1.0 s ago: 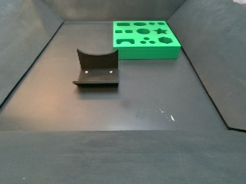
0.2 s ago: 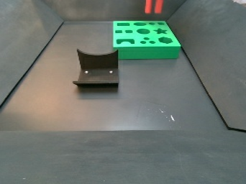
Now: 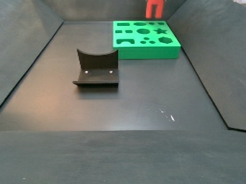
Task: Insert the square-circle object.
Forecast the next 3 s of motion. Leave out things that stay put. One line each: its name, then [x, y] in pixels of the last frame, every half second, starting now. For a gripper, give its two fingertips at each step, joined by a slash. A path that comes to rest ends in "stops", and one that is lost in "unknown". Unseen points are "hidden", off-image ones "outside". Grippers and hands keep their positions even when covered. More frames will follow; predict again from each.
red square-circle peg: [155, 4] [159, 10] [163, 14] [161, 15] [159, 16] stops
robot gripper: [146, 1]/[165, 1] [150, 8]/[169, 8] [154, 14]/[173, 14] [152, 16]/[170, 16] [149, 17]/[168, 18] [149, 17]/[168, 18] [148, 18]/[166, 18]

